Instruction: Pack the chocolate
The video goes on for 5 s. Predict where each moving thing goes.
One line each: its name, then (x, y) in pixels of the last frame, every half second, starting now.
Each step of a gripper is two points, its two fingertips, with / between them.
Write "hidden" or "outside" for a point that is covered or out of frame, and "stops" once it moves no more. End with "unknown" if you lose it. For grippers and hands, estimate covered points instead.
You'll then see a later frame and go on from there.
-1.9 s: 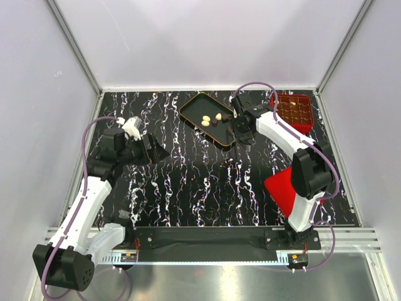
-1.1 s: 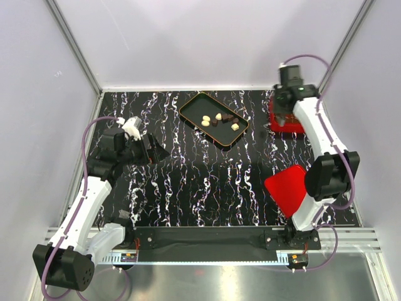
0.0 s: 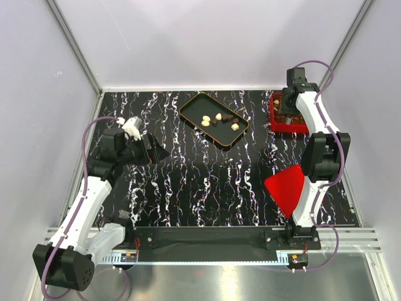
square white chocolate: (235, 127) (235, 127) (235, 127) (235, 127) (235, 127) (236, 127) hidden hidden hidden hidden (294, 111)
robot's right gripper: (284, 115)/(291, 115) (285, 109)/(292, 110) (248, 125)/(257, 124) (244, 131)/(252, 130) (242, 136)/(249, 135) (244, 135)/(249, 134) (274, 110)/(280, 110) (293, 113)/(299, 114) (295, 112)/(302, 114) (293, 114)/(301, 116) (270, 104)/(279, 105)

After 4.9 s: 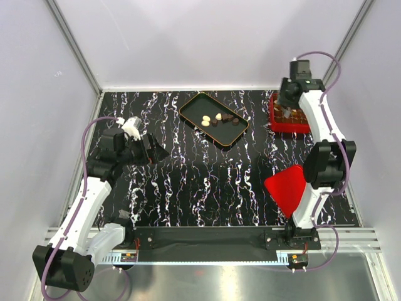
brown chocolate piece: (214, 122) (214, 122) (214, 122) (214, 122) hidden hidden hidden hidden hidden hidden (303, 110)
robot's right gripper: (280, 105)/(289, 106) (226, 124)/(235, 123) (222, 133)/(230, 131) (222, 137)/(229, 136) (226, 133)/(232, 131) (271, 113)/(277, 113) (298, 111)/(304, 113) (302, 117)/(307, 119) (299, 119)/(308, 122) (289, 113)/(298, 116) (226, 122)/(235, 120)

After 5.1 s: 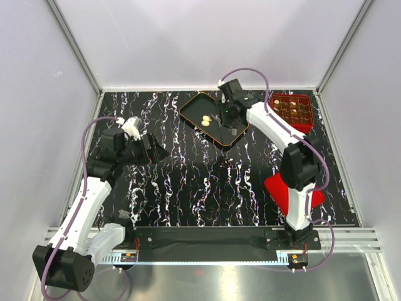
oval white chocolate: (206, 124) (206, 124) (206, 123) (207, 122) hidden hidden hidden hidden hidden hidden (278, 115)
robot's right gripper: (220, 126)/(229, 124) (213, 133)/(222, 131) (213, 137)/(220, 134) (218, 135)/(223, 133) (232, 123)/(238, 122) (279, 122)/(285, 123) (279, 123)/(285, 124) (277, 117)/(286, 118) (239, 115)/(247, 114) (223, 123)/(230, 120) (219, 125)/(225, 121)

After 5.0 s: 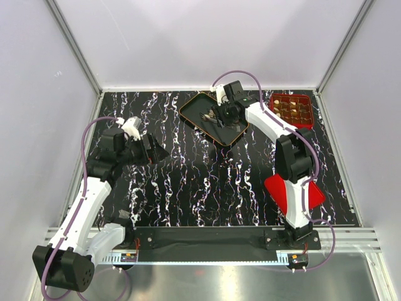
oval white chocolate: (206, 117) (206, 117) (206, 117) hidden hidden hidden (285, 117) hidden (285, 117) stops
robot's right gripper: (219, 126)/(225, 122) (219, 127)/(225, 123) (221, 130)/(225, 127) (241, 115)/(246, 113) (291, 123)/(296, 124) (287, 124)/(294, 125) (285, 116)/(293, 118) (232, 118)/(240, 117) (224, 123)/(231, 120) (225, 126)/(232, 123) (224, 130)/(231, 127)

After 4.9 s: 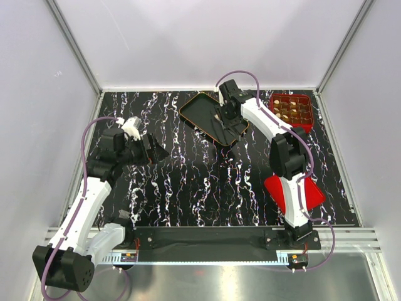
heart-shaped white chocolate: (217, 117) (217, 117) (219, 117) hidden hidden hidden hidden hidden hidden (296, 117) (296, 117)
robot's right gripper: (224, 129)/(231, 126) (225, 131)/(232, 128) (228, 127)/(233, 125) (274, 110)/(279, 110) (295, 119)/(301, 120) (296, 124)/(302, 126) (295, 124)/(303, 126) (263, 118)/(272, 118) (239, 127)/(248, 126) (239, 133)/(248, 132) (239, 136)/(247, 135)

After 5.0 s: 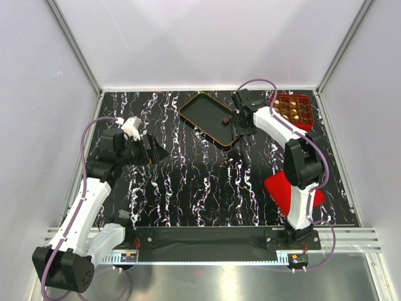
robot's right gripper: (239, 136)/(247, 135) (239, 136)/(245, 135) (241, 130)/(246, 129) (299, 120)/(305, 121) (303, 124)/(309, 126) (300, 124)/(309, 127) (294, 118)/(303, 120) (237, 120)/(245, 120) (229, 129)/(237, 129) (231, 134)/(239, 133) (230, 135)/(238, 134)

